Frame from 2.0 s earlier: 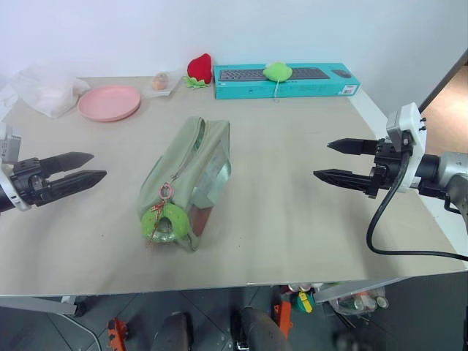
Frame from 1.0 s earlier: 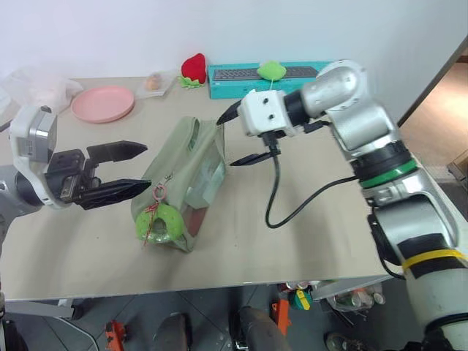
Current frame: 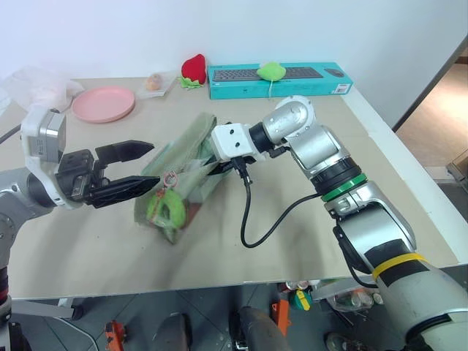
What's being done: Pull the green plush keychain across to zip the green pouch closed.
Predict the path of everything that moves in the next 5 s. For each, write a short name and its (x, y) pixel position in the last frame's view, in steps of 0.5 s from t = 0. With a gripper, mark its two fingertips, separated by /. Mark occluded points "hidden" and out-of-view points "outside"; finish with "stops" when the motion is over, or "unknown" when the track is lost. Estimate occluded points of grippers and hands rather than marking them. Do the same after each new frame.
green pouch with clear window: (182, 177) (215, 160) (232, 147) (217, 169) (215, 168) (214, 167) (215, 168) (211, 169) stops
green plush ring keychain: (167, 208) (177, 153) (177, 125) (150, 159) (148, 160) (147, 161) (147, 159) (143, 157) (143, 159) (143, 159) (147, 162)
left gripper: (154, 146)/(161, 178) (158, 150)/(165, 180) (159, 150)/(167, 179) (151, 139)/(160, 170) (159, 140)/(166, 171) (164, 139)/(170, 172) (153, 135)/(161, 163) (121, 131)/(129, 142) (113, 145)/(115, 147) (129, 157)/(131, 159) (142, 156)/(144, 158)
right gripper: (203, 165)/(207, 175) (229, 147)/(229, 155) (238, 135)/(236, 143) (205, 140)/(200, 161) (250, 130)/(245, 156) (268, 128)/(262, 157) (269, 144)/(259, 168) (266, 154)/(258, 163) (265, 158)/(259, 167) stops

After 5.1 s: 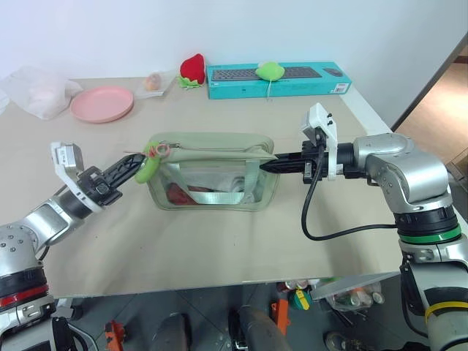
green pouch with clear window: (211, 171) (211, 171) (209, 171) (208, 171) (207, 171) (208, 171) (211, 174) (214, 177) (219, 177) stops
green plush ring keychain: (148, 162) (157, 136) (181, 139) (179, 138) (178, 137) (178, 137) (180, 143) (184, 148) (189, 148) (188, 146) (203, 136)
left gripper: (143, 154)/(146, 156) (150, 121)/(152, 123) (179, 113)/(181, 114) (156, 134)/(162, 139) (142, 171)/(151, 180) (146, 165)/(156, 175) (155, 168)/(163, 174) (162, 171)/(166, 173) (167, 172)/(171, 174) stops
right gripper: (265, 158)/(259, 167) (264, 158)/(258, 166) (263, 159)/(256, 167) (262, 159)/(254, 167) (260, 159)/(253, 168) (260, 159)/(253, 168) (260, 139)/(253, 156) (257, 88)/(247, 123) (199, 123)/(196, 162) (183, 132)/(182, 166) (199, 133)/(197, 144)

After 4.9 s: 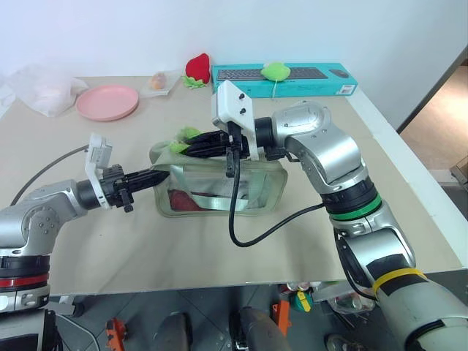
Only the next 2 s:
green plush ring keychain: (187, 143) (265, 108) (318, 166) (296, 200) hidden
left gripper: (167, 171)/(170, 173) (169, 171)/(173, 173) (171, 173)/(174, 175) (163, 167)/(167, 170) (135, 146)/(144, 153)
right gripper: (183, 141)/(181, 152) (264, 101)/(260, 110) (318, 158)/(316, 165) (302, 183)/(299, 192) (338, 146)/(326, 173)

